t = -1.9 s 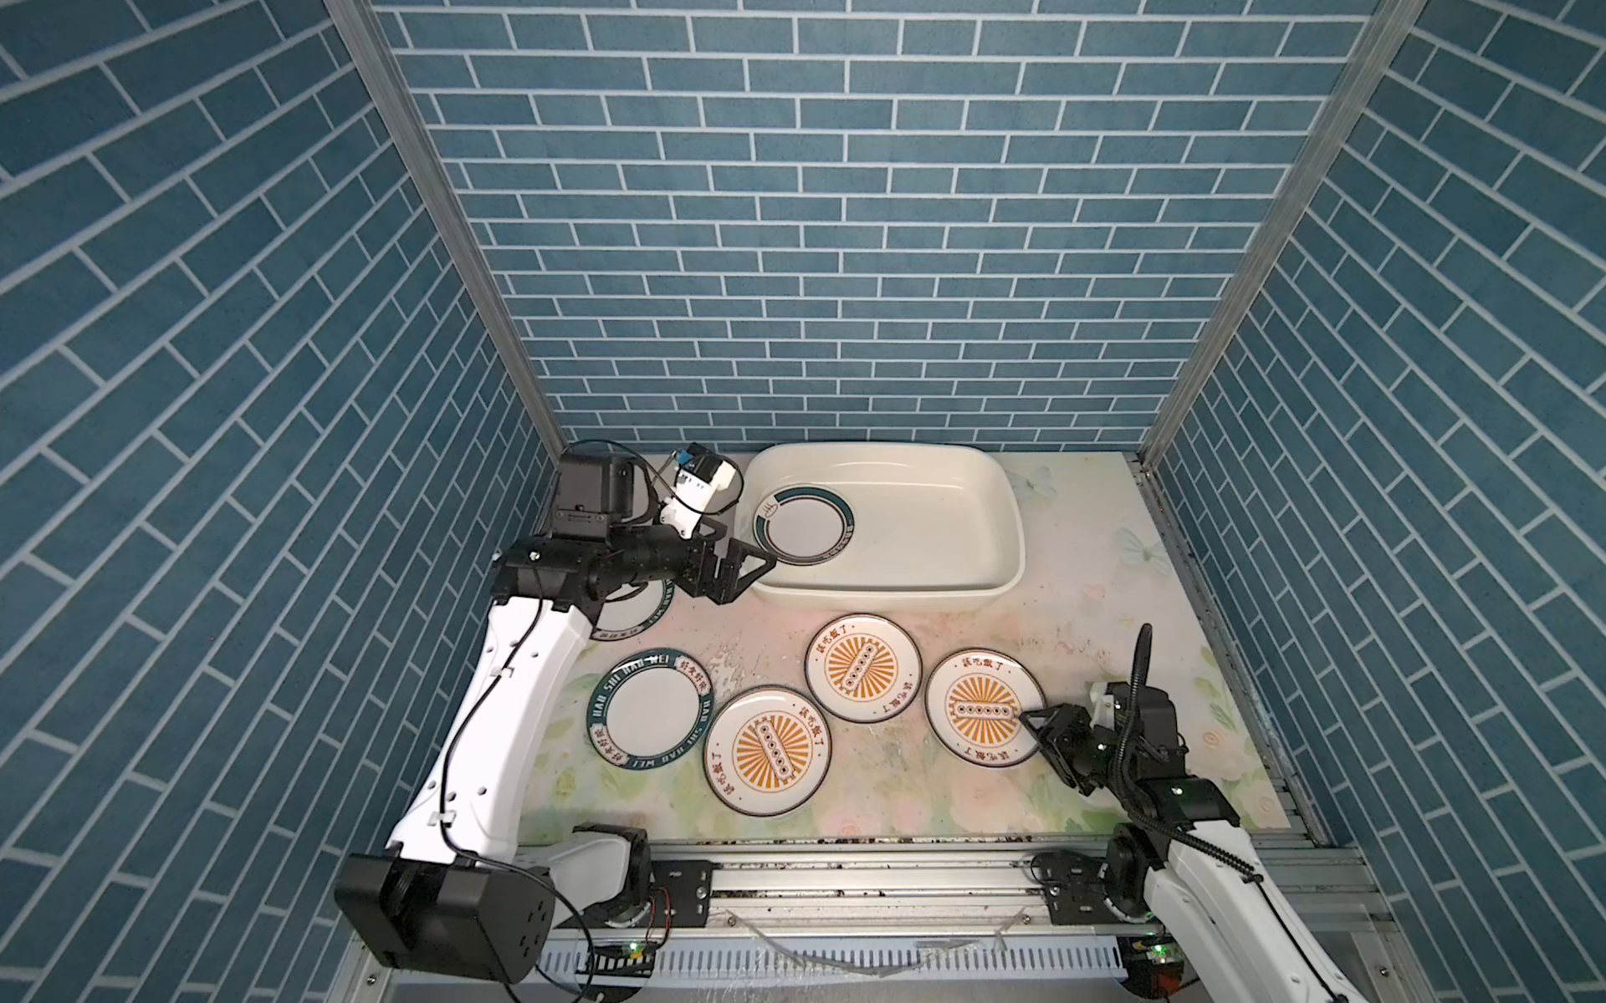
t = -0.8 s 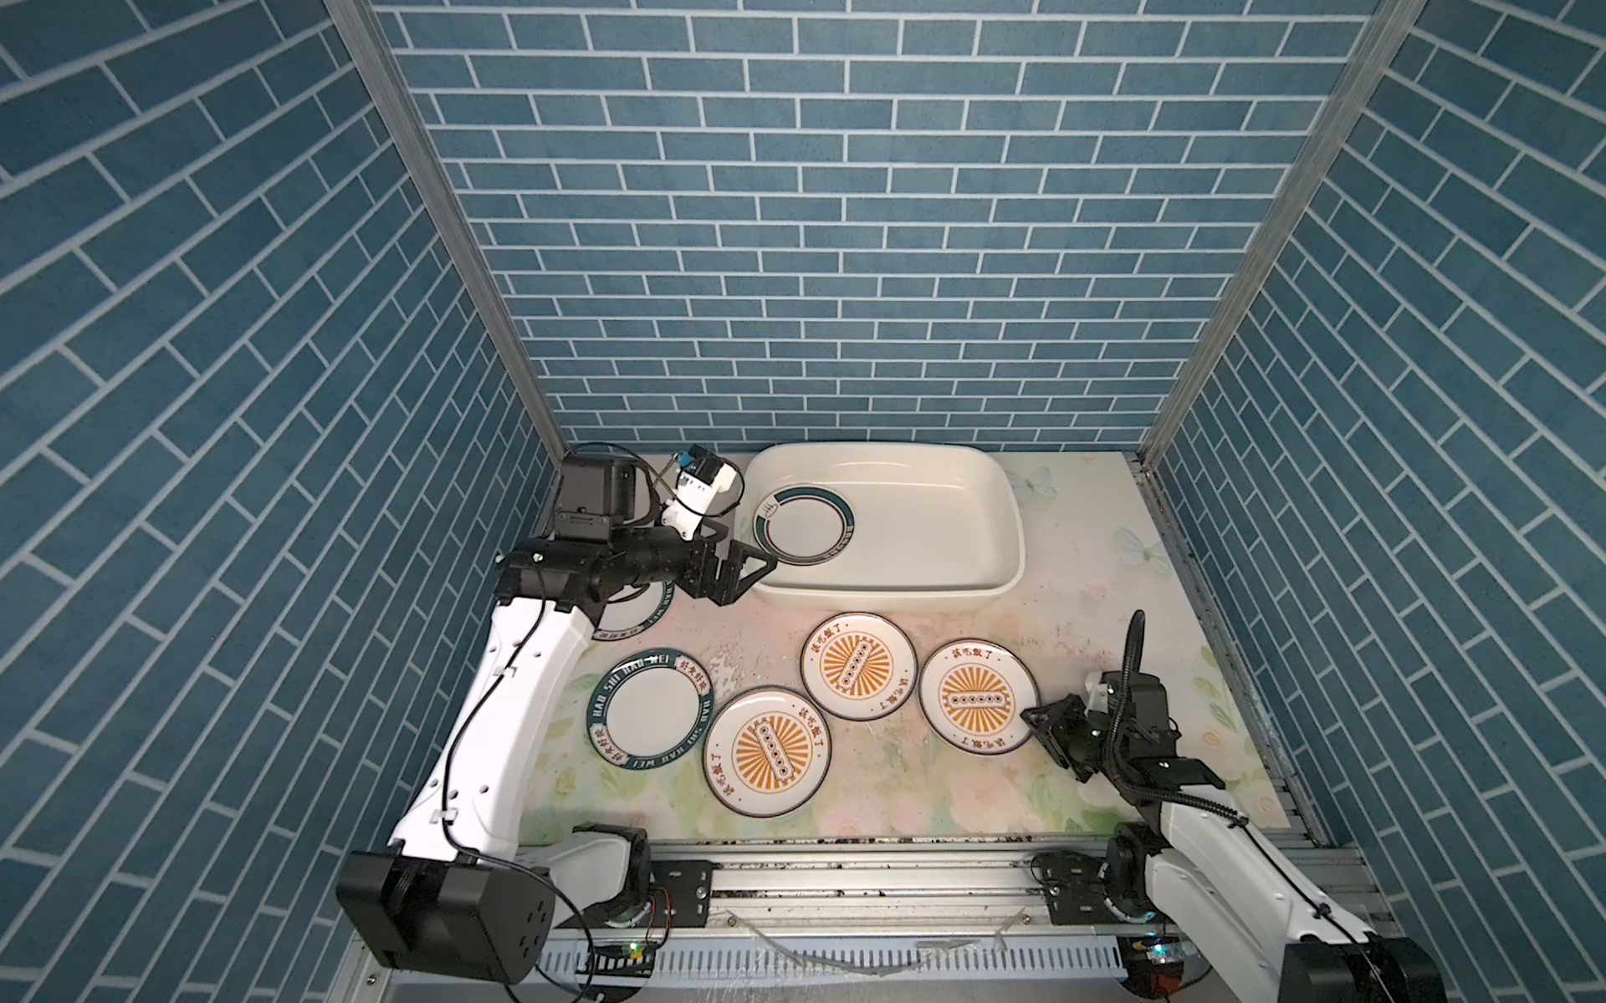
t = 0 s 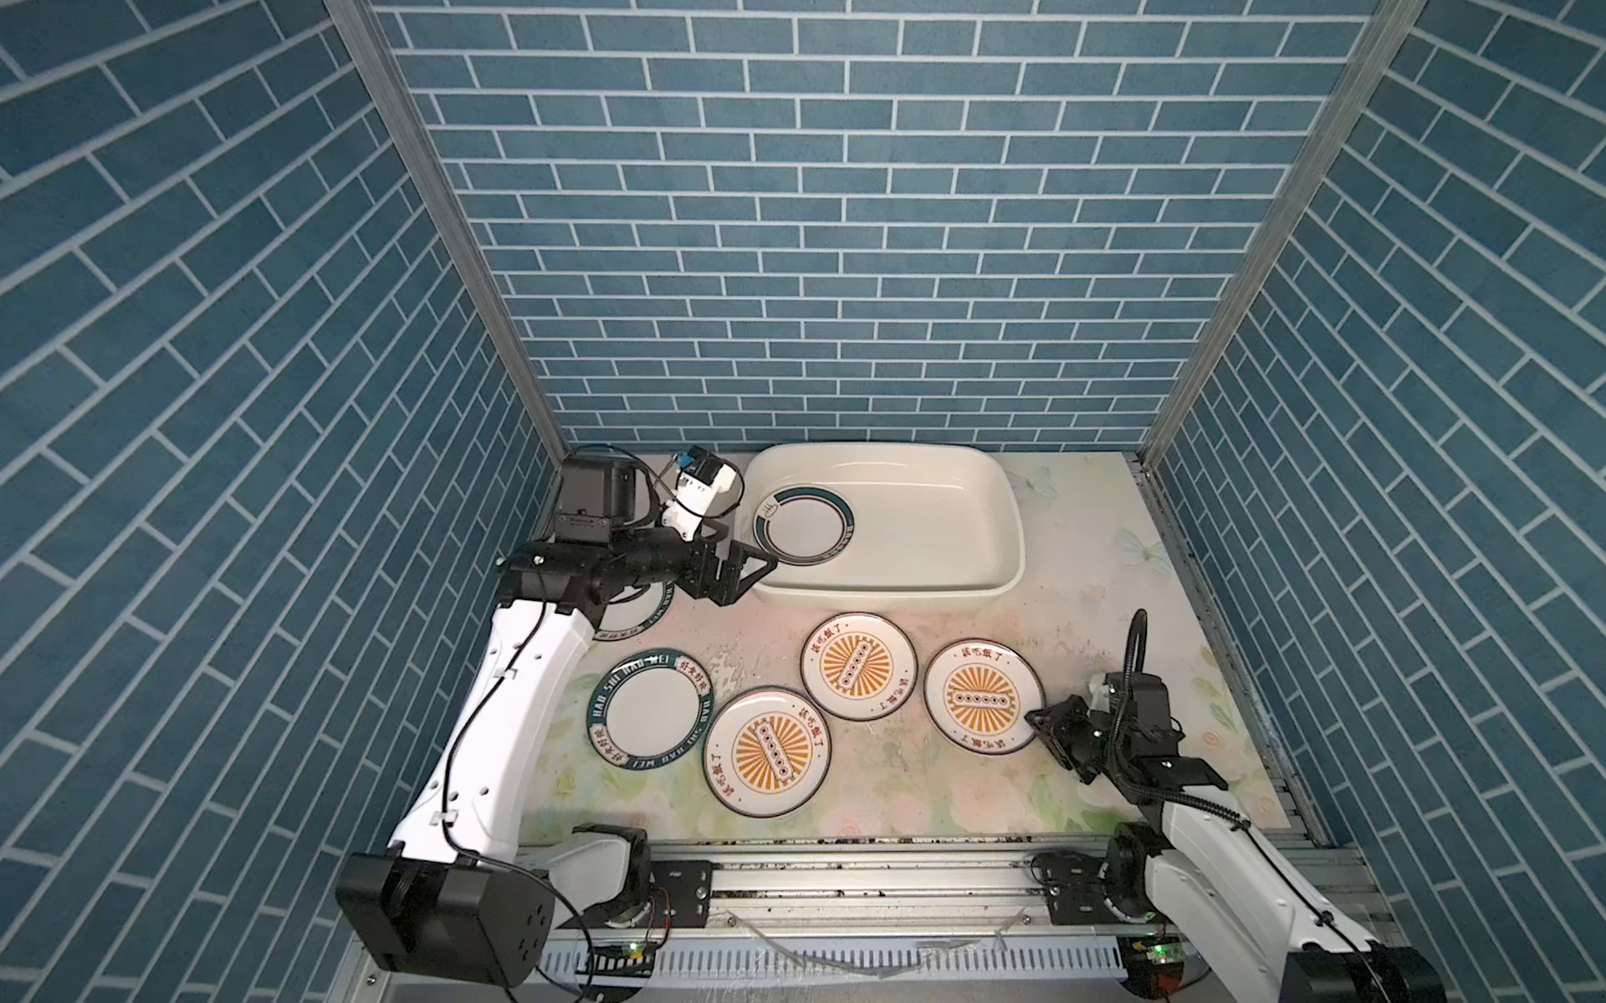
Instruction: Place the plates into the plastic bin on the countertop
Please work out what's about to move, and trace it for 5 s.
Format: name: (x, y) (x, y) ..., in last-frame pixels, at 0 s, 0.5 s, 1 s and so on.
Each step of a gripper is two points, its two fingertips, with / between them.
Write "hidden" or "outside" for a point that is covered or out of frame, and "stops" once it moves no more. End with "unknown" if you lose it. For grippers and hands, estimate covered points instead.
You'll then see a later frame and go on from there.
white plate with orange sunburst: (984, 695) (986, 692) (990, 692) (995, 694) (996, 699) (997, 683) (987, 623) (929, 565) (871, 507) (833, 509) (828, 512)
robot's right gripper: (1028, 719)/(1034, 728) (1032, 721)/(1034, 725) (1037, 719)/(1038, 721) (1043, 719)/(1045, 721) (1048, 723)/(1049, 725) (1054, 704)/(1055, 706) (1056, 622)/(1057, 624) (1023, 534)/(1024, 536) (922, 500)/(923, 501) (877, 501)/(879, 502) (867, 507)/(868, 508)

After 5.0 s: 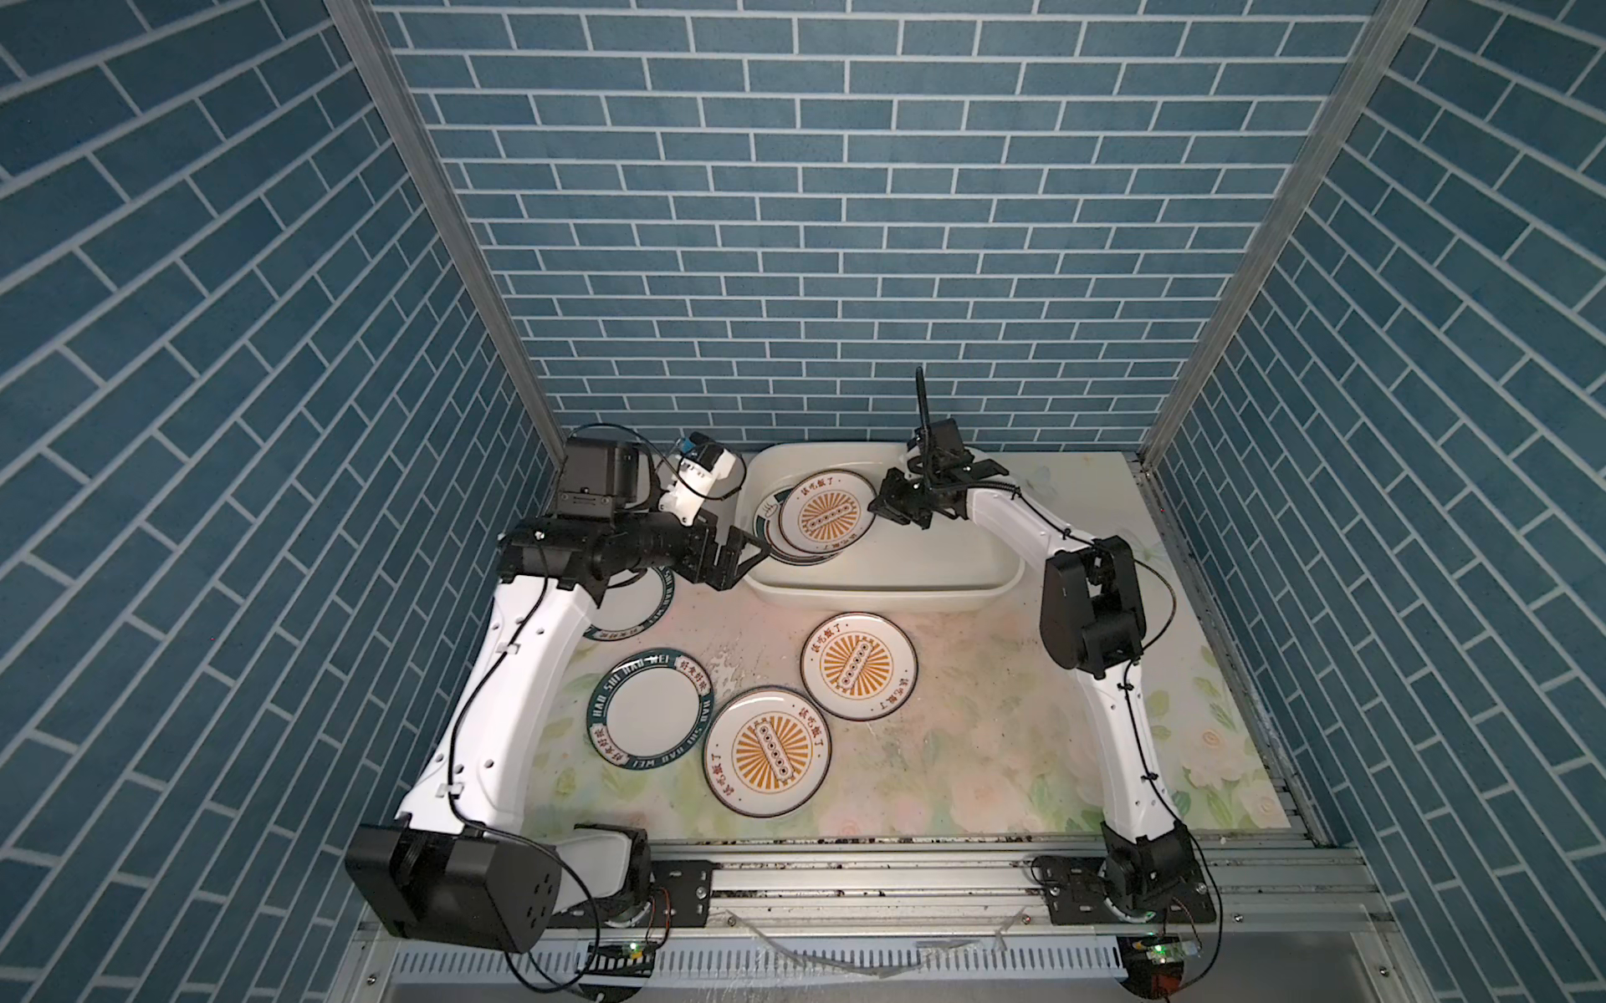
robot's right gripper: (867, 507)/(868, 508) (861, 511)/(862, 512) (856, 514)/(857, 515) (853, 515)/(855, 516) (852, 517)/(856, 519) (850, 522)/(857, 527) (849, 524)/(858, 529) (844, 518)/(851, 523) (845, 519)/(852, 523) (889, 486)/(900, 491) (953, 622)/(965, 627)

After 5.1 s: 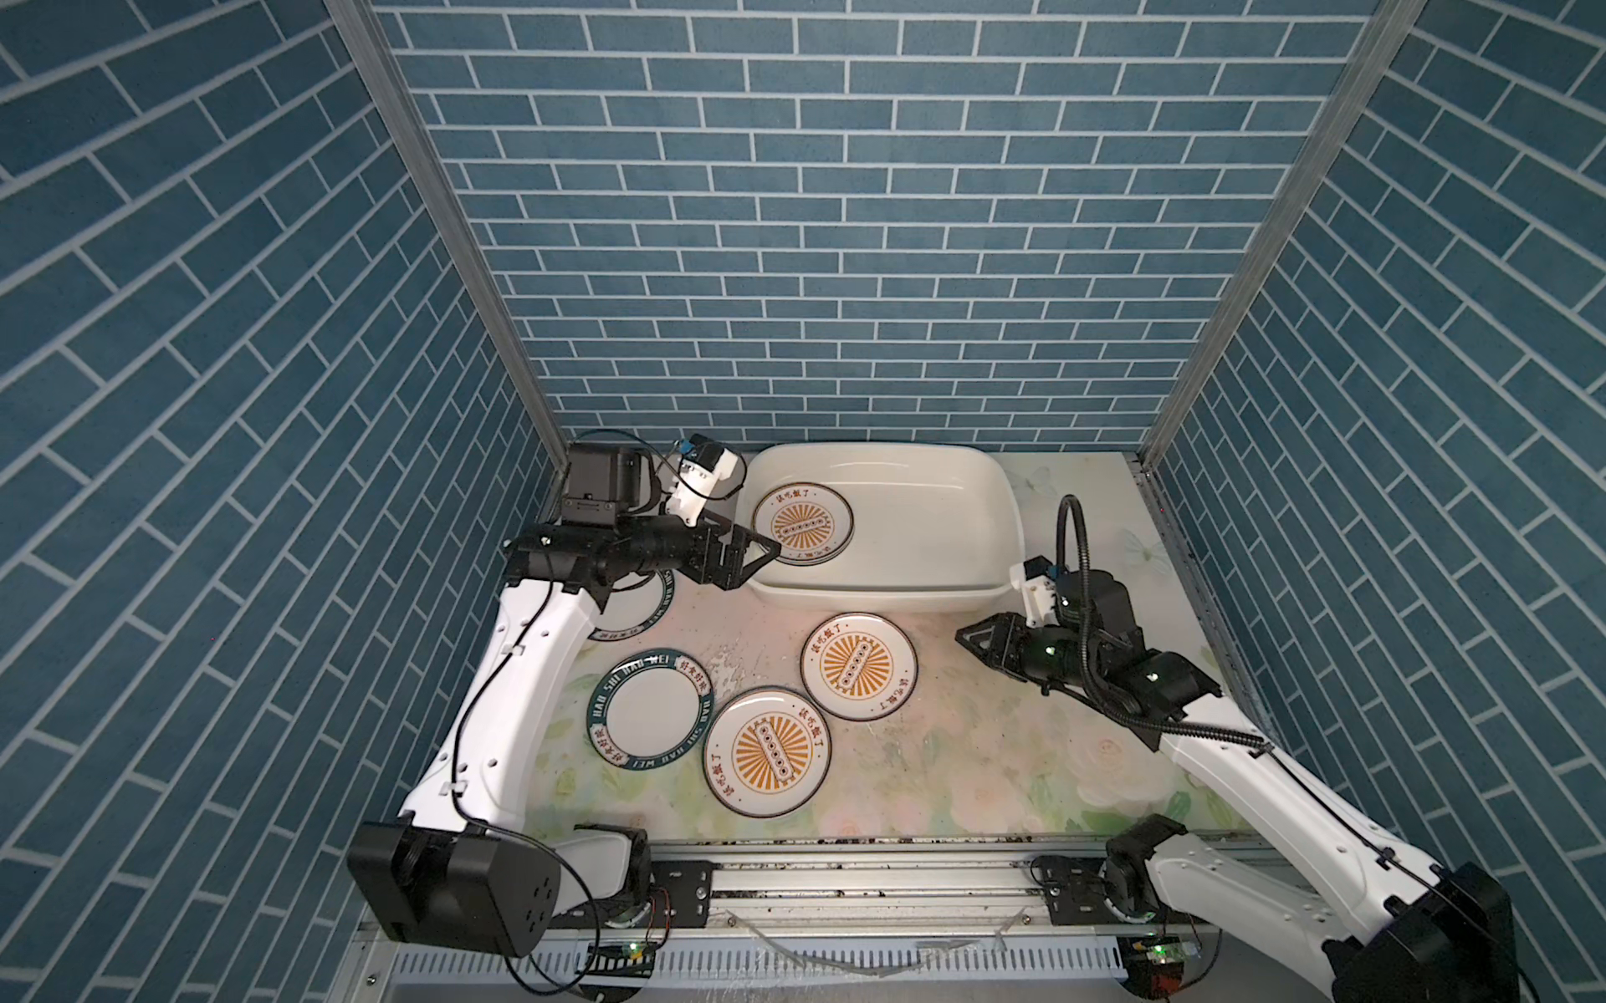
white plate with orange sunburst: (858, 664) (858, 664) (858, 664) (858, 664) (858, 664) (857, 664) (856, 664) (856, 664) (858, 666) (870, 673) (886, 682)
robot's right gripper: (957, 635)/(968, 641) (940, 699)/(952, 706) (917, 700)/(931, 708) (911, 692)/(925, 701) (902, 679)/(915, 687) (899, 675)/(908, 681) (899, 674)/(907, 680) (902, 676)/(905, 679) (905, 676)/(906, 677) (920, 683)/(921, 684) (938, 689)/(939, 690)

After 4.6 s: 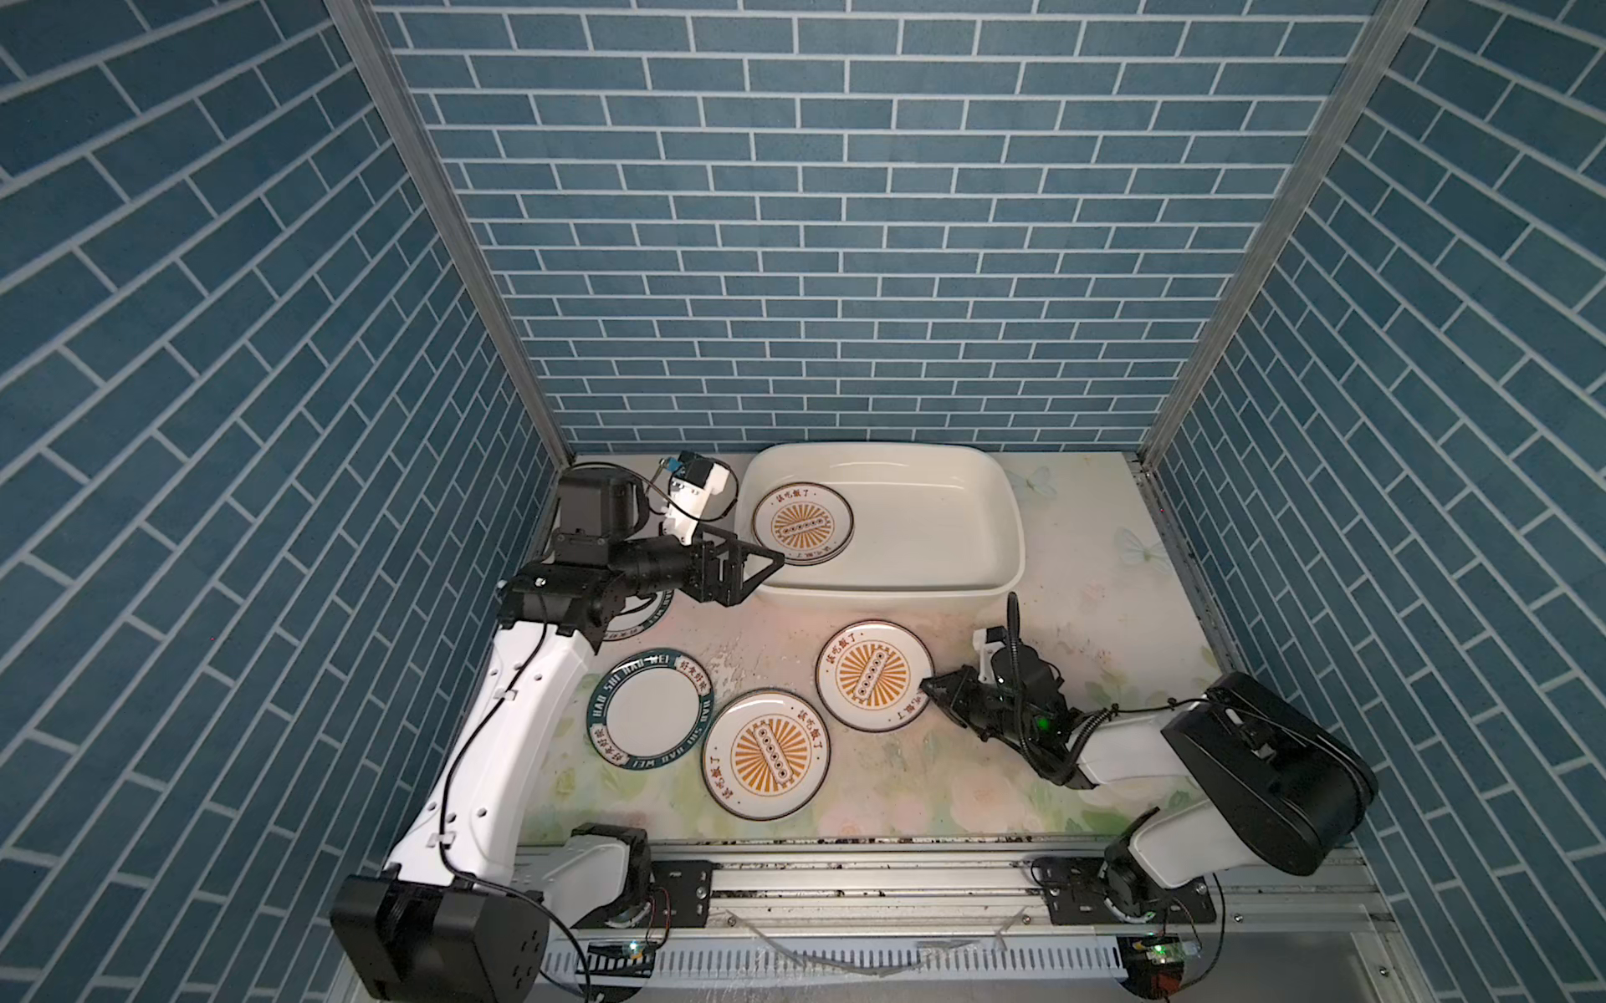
white plate with orange sunburst: (873, 675) (889, 684) (904, 694) (919, 704) (929, 709) (914, 643) (892, 546) (868, 517) (837, 507) (815, 512) (812, 517)
robot's left gripper: (738, 538)/(782, 558) (738, 538)/(782, 558) (737, 538)/(782, 558) (737, 537)/(781, 557) (722, 535)/(768, 552) (713, 533)/(760, 547) (700, 530)/(750, 544) (687, 530)/(735, 536) stops
robot's right gripper: (924, 684)/(925, 685) (941, 690)/(942, 692) (952, 695)/(953, 696) (972, 711)/(974, 712) (987, 707)/(989, 709) (976, 641)/(978, 642) (944, 535)/(945, 537) (912, 510)/(913, 511) (879, 498)/(881, 499) (853, 501)/(855, 502) (853, 509)/(854, 510)

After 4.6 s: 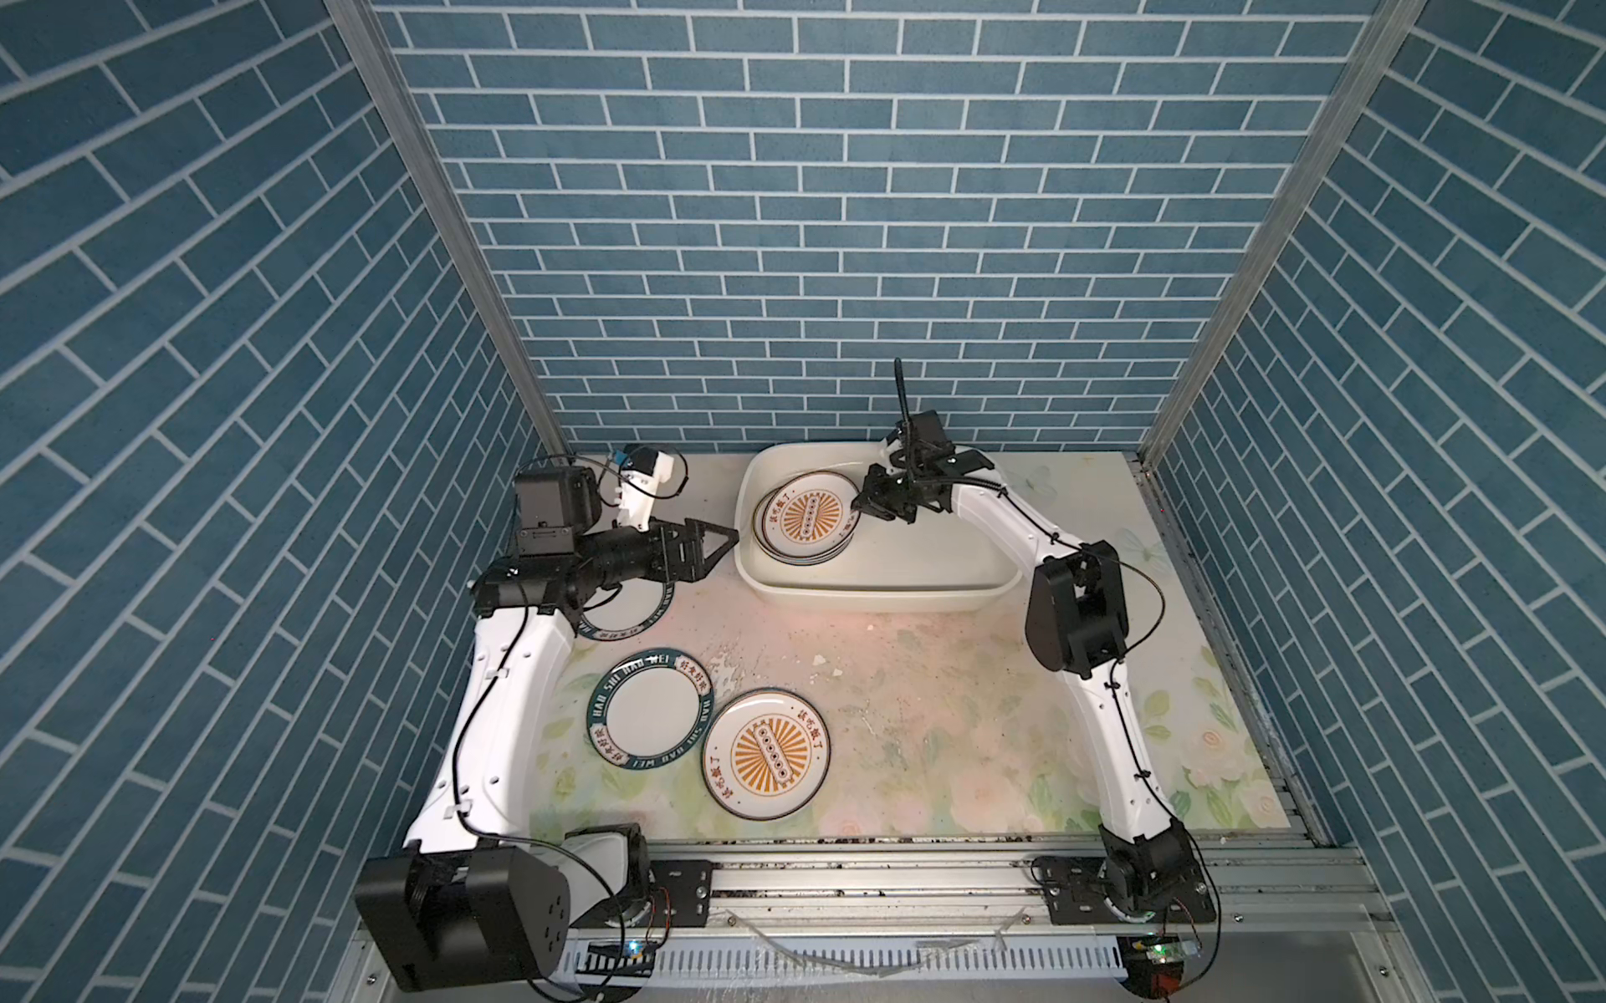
robot's left gripper: (688, 530)/(736, 535) (688, 530)/(736, 535) (688, 530)/(736, 535) (688, 529)/(736, 534) (689, 529)/(736, 533) (688, 527)/(736, 532) (688, 527)/(736, 532) (685, 520)/(734, 531) (691, 536)/(737, 554) (703, 559)/(747, 574) (704, 556)/(748, 573)
robot's right gripper: (852, 504)/(854, 504) (853, 508)/(854, 509) (853, 511)/(855, 512) (857, 514)/(862, 516) (853, 504)/(862, 509) (850, 507)/(859, 512) (849, 501)/(858, 506) (895, 498)/(907, 503) (874, 683)/(890, 683) (833, 748)/(852, 745) (823, 744)/(841, 742)

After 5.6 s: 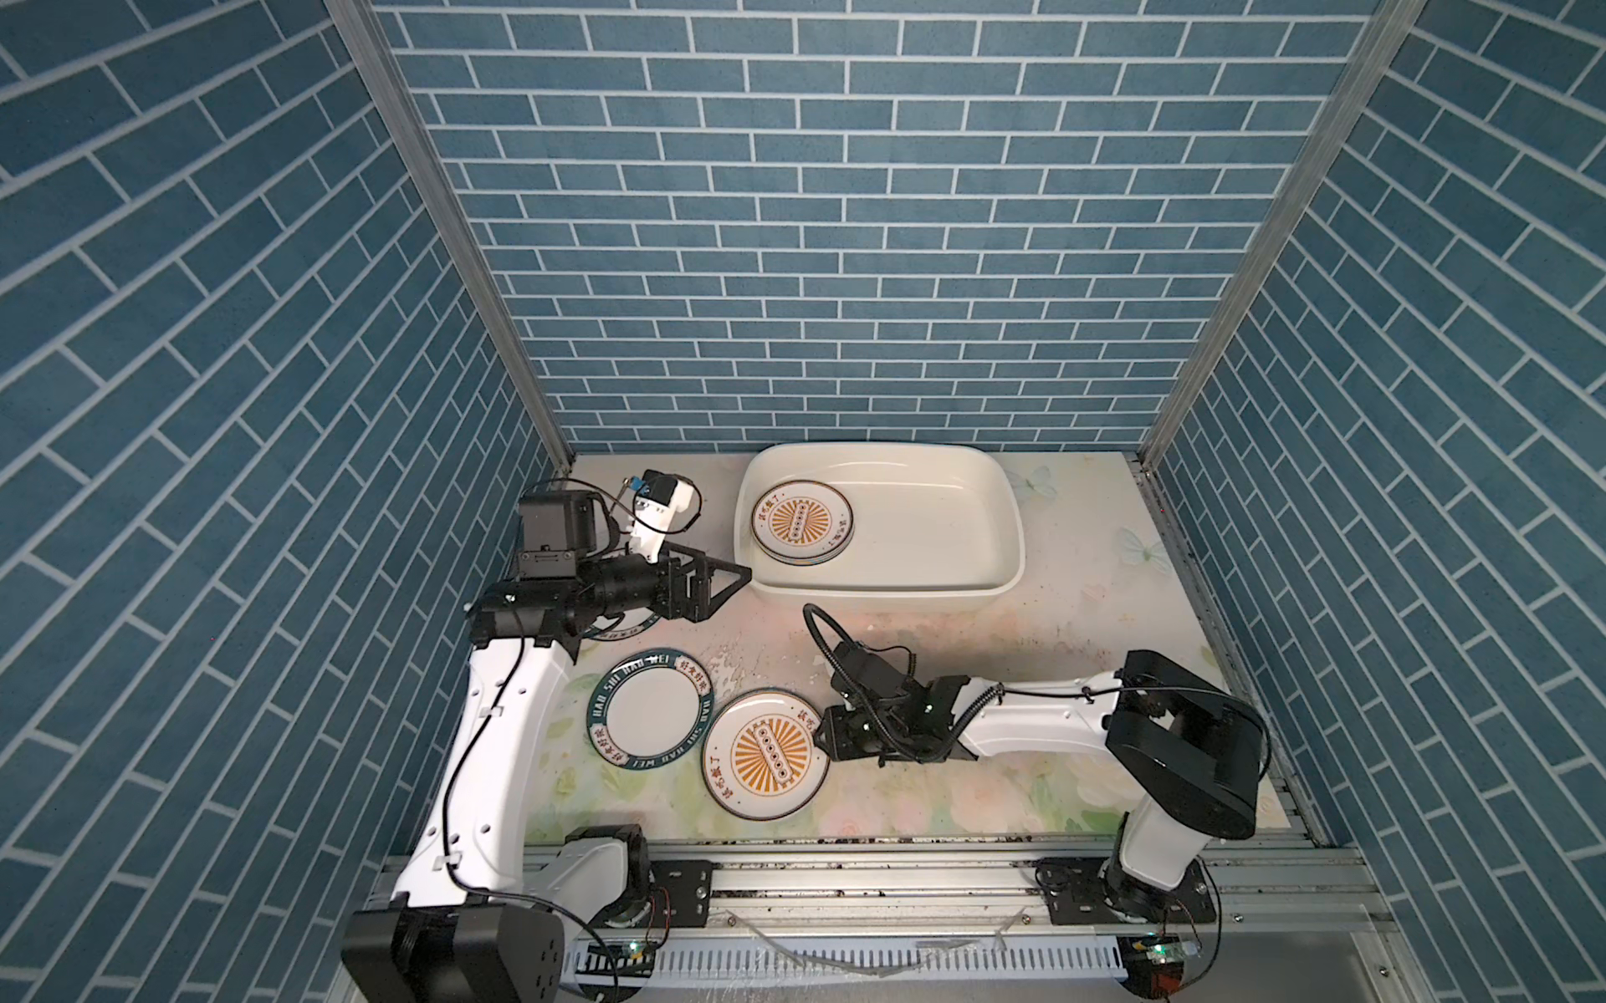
white plate with orange sunburst: (768, 752) (768, 752) (763, 757) (765, 755) (778, 748) (791, 741) (793, 742) (790, 740) (803, 735) (824, 702) (845, 670)
robot's right gripper: (814, 741)/(829, 739) (816, 744)/(829, 743) (816, 740)/(822, 740) (822, 733)/(826, 733) (848, 725)/(851, 726) (849, 727)/(855, 727) (844, 726)/(850, 727) (844, 725)/(847, 725) (856, 719)/(857, 720) (877, 715)/(879, 715) (887, 682)/(888, 683)

